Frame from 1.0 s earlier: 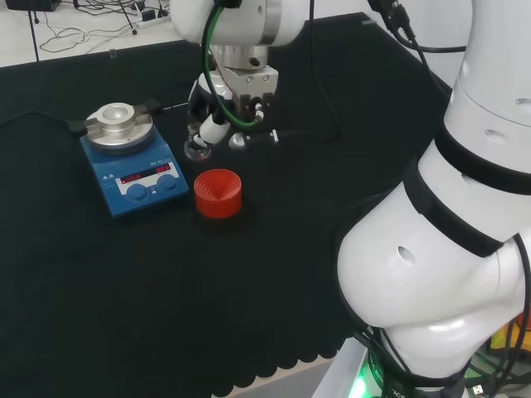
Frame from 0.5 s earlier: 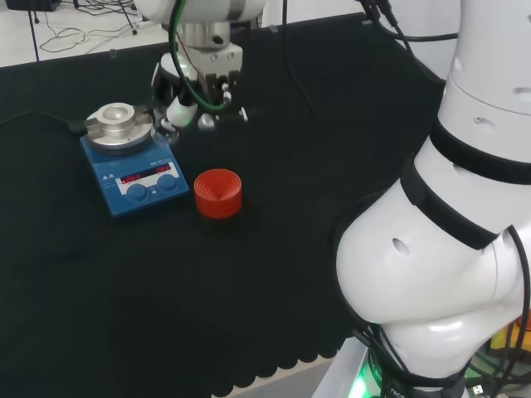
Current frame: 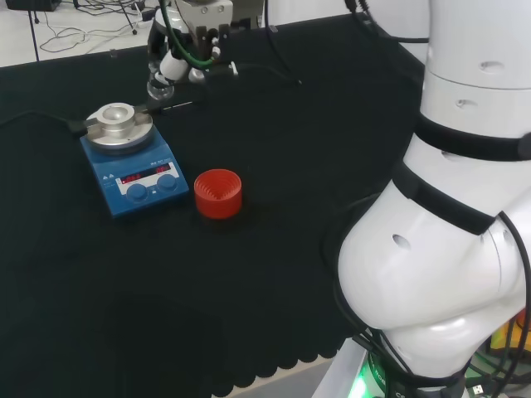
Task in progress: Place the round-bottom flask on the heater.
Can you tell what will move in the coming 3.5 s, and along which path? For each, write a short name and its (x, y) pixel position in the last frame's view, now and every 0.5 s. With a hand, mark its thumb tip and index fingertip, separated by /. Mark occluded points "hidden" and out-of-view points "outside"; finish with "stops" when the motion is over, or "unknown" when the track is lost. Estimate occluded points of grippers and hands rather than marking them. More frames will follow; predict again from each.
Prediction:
clear round-bottom flask: (159, 85) (148, 91) (137, 97) (127, 96) (123, 94) (119, 98) (114, 102) (117, 106)
five-fingered robot hand: (161, 80)/(154, 67) (149, 85)/(141, 73) (136, 91)/(129, 78) (127, 90)/(120, 77) (123, 88)/(115, 76) (119, 91)/(112, 79) (116, 95)/(109, 83) (119, 99)/(113, 85)

